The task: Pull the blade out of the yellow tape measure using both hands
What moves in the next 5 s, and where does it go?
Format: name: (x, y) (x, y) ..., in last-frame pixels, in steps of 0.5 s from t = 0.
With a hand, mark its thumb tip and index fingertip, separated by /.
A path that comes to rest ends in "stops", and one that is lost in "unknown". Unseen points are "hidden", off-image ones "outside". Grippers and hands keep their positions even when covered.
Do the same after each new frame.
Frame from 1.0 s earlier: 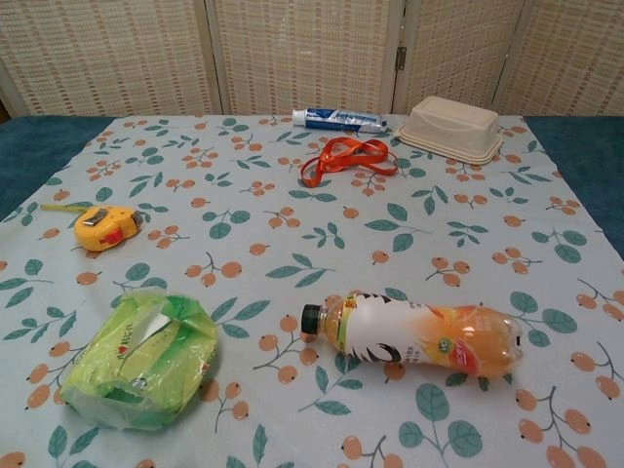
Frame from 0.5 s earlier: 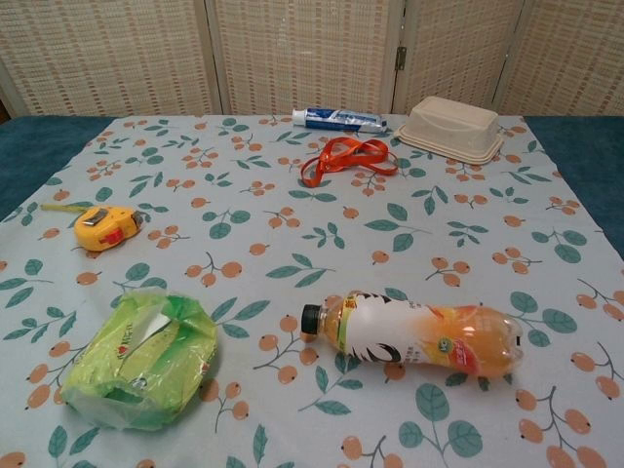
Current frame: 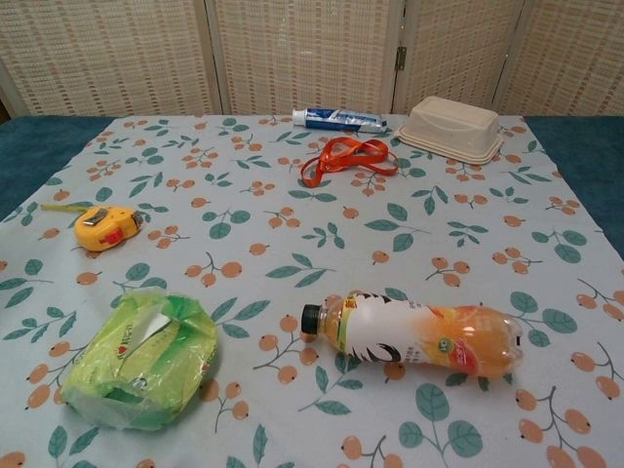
yellow tape measure: (107, 227) (107, 227) (107, 227) (107, 227) (108, 228) (128, 215) (182, 186) (253, 163) (297, 149) (312, 148) (317, 148)
left robot hand: outside (37, 234)/(89, 140) (83, 247)/(124, 179) (93, 254)/(128, 201) (98, 252)/(124, 208) (120, 239)/(141, 194) (175, 215)/(196, 162) (243, 198)/(267, 135) (287, 186)/(312, 117) (303, 187)/(328, 116) (308, 188)/(333, 115)
right robot hand: outside outside outside outside outside outside outside (425, 146)/(400, 111) (398, 150)/(375, 119) (380, 144)/(360, 112) (374, 149)/(356, 115)

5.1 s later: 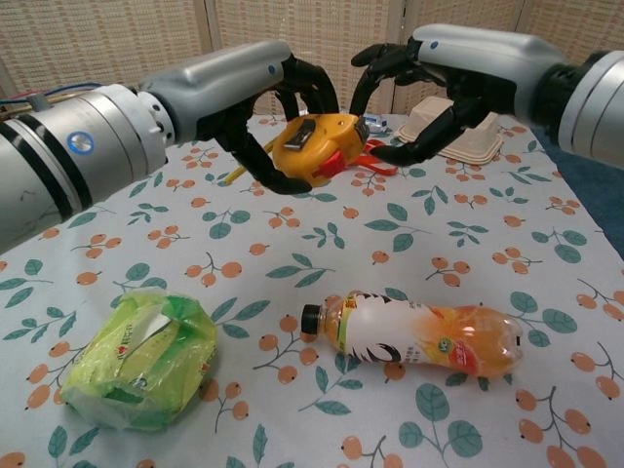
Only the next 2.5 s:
yellow tape measure: (318, 148) (313, 155) (311, 162) (293, 169) (212, 175) (149, 189)
left robot hand: (309, 188)/(334, 115) (305, 194)/(330, 124) (304, 201)/(328, 131) (287, 205)/(309, 138) (206, 207)/(227, 149) (142, 218)/(165, 166)
right robot hand: (372, 151)/(355, 117) (371, 154)/(371, 139) (367, 157)/(371, 143) (371, 153)/(374, 141) (449, 125)/(453, 113) (552, 109)/(556, 96)

